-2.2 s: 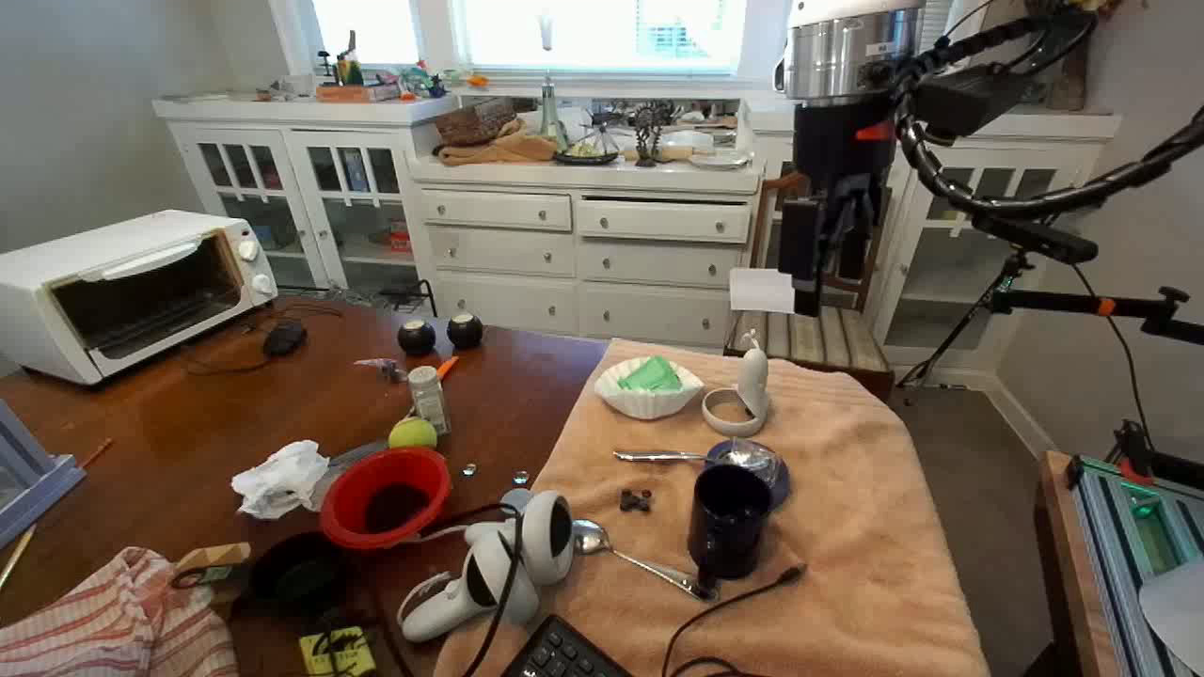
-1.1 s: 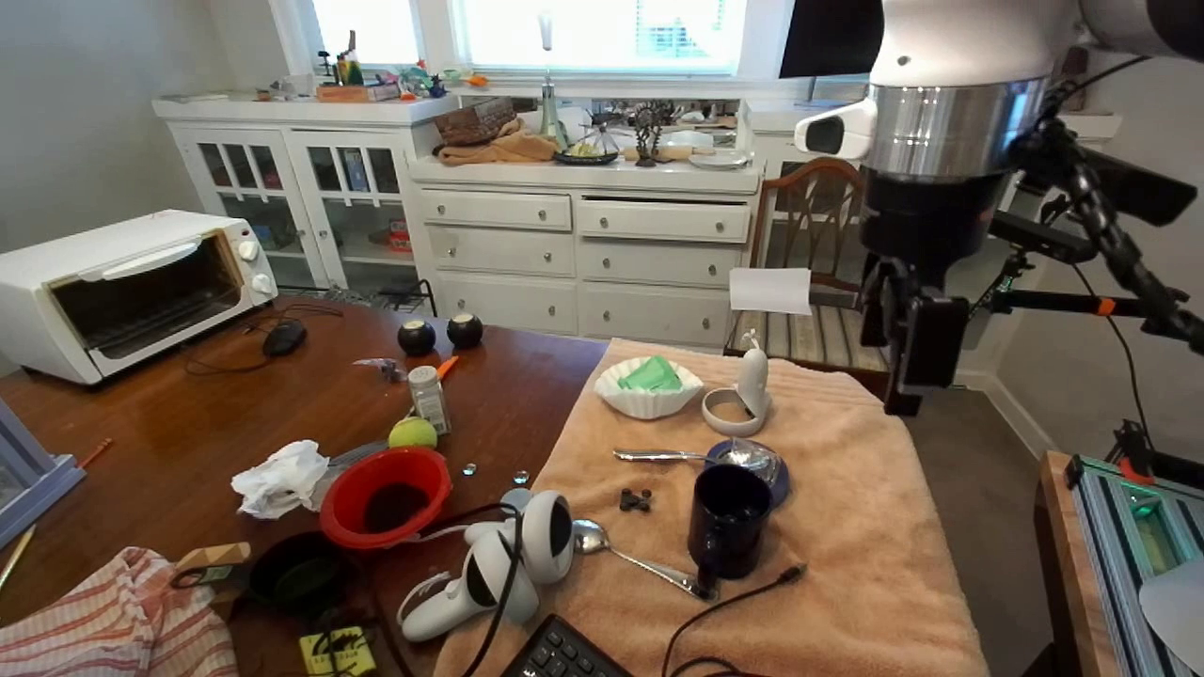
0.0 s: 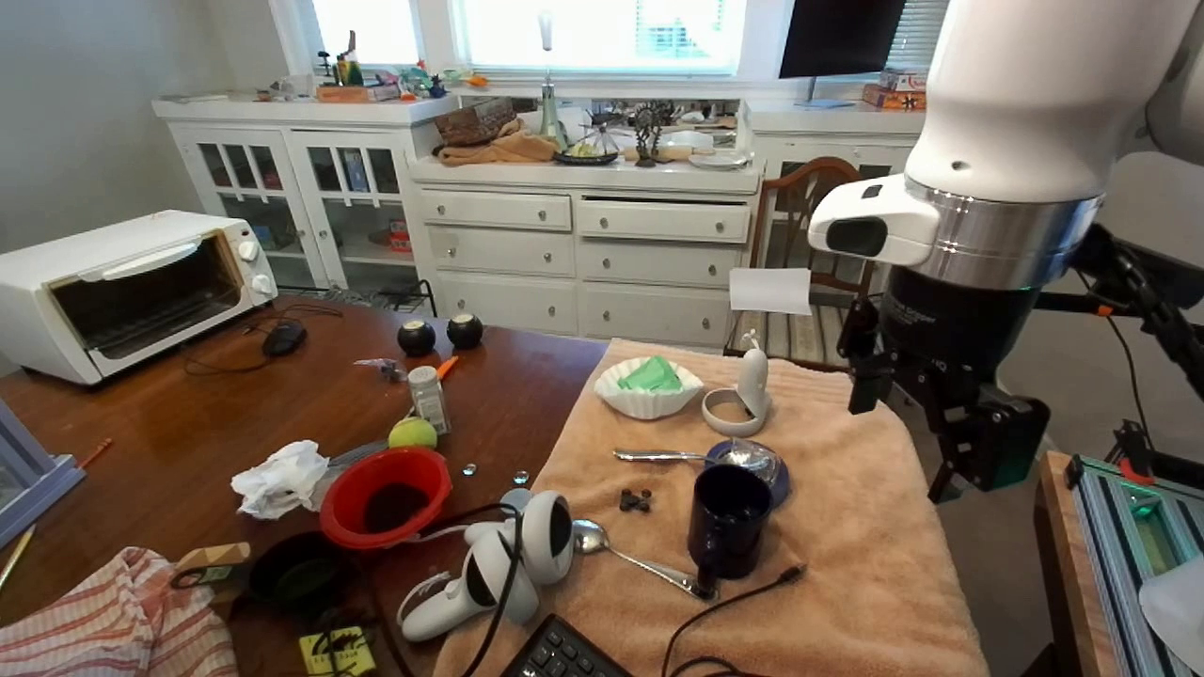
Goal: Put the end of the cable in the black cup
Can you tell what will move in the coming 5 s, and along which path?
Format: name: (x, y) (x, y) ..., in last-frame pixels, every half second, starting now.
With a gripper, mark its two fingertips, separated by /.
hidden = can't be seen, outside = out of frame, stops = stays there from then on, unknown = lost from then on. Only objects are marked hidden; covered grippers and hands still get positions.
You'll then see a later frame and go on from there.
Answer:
gripper: (862, 410)/(936, 489) (826, 486)/(927, 578) (788, 551)/(897, 647) (711, 520)/(794, 598) (706, 527)/(789, 604) (709, 611)/outside (658, 620)/outside (626, 617)/(700, 662) (635, 630)/(697, 662) (658, 647)/(676, 655) (658, 643)/(663, 645)

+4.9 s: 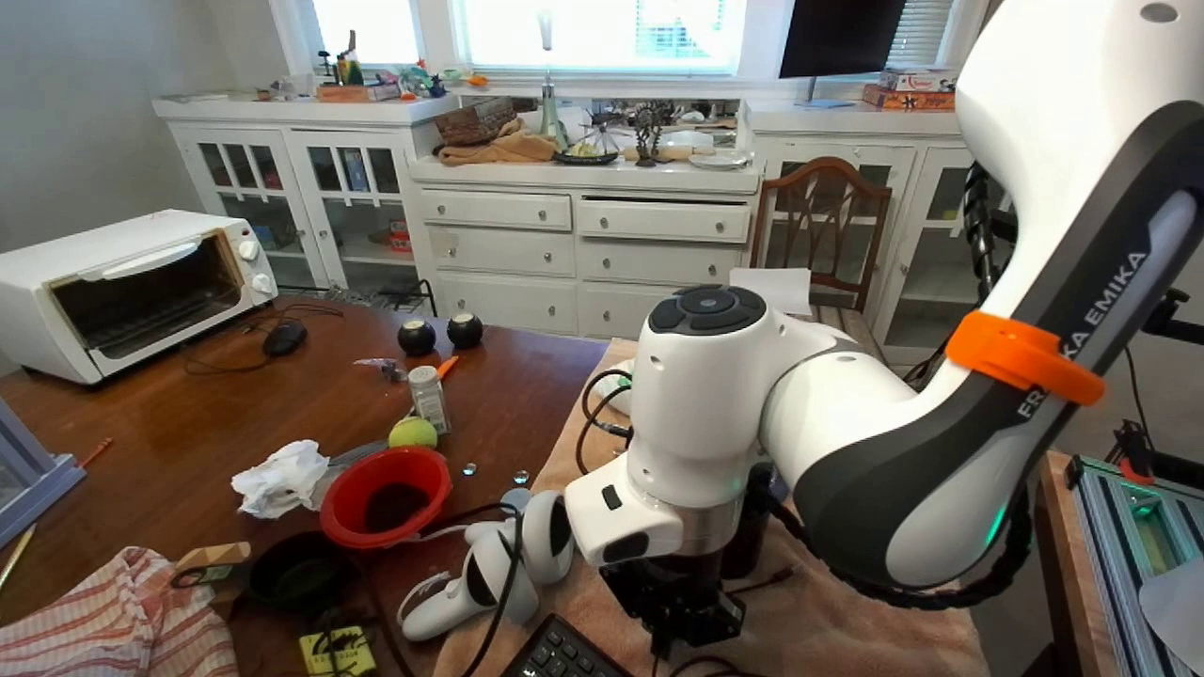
black cable: (700, 619) (701, 612) (731, 590) (714, 560) (715, 554) (700, 535) (688, 516) (683, 493) (689, 491) (688, 501) (684, 512)
gripper: (660, 645)/(664, 647) (672, 620)/(676, 622) (718, 588)/(723, 591) (687, 458)/(691, 460) (667, 410)/(672, 412) (627, 399)/(631, 401) (592, 395)/(595, 397) (576, 373)/(578, 375) (581, 369)/(583, 371) (590, 375)/(592, 378) (596, 377)/(597, 380)

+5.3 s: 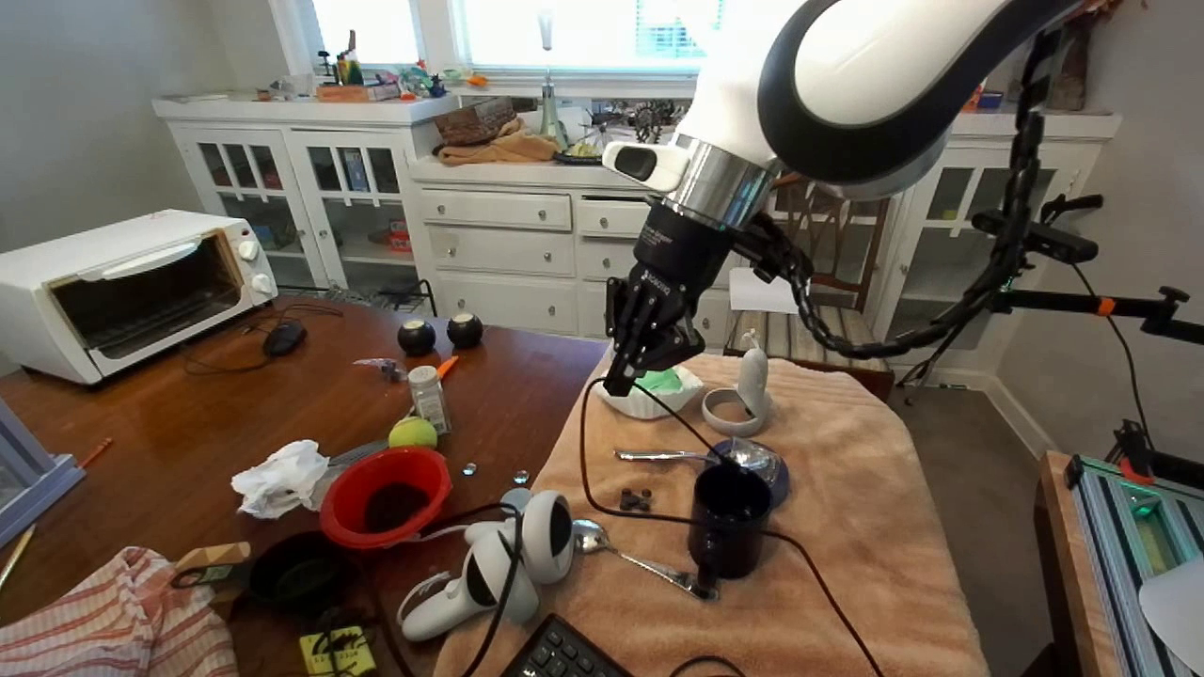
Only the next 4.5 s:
black cable: (681, 519) (693, 530) (705, 542) (711, 542) (731, 549) (759, 553) (783, 563) (740, 564) (634, 555) (634, 555)
gripper: (614, 390)/(616, 392) (629, 419)/(632, 422) (634, 416)/(638, 418) (630, 420)/(634, 422) (637, 428)/(640, 430) (662, 446)/(666, 448) (671, 460)/(675, 461) (679, 472)/(692, 477) (661, 427)/(718, 451) (641, 324)/(696, 368)

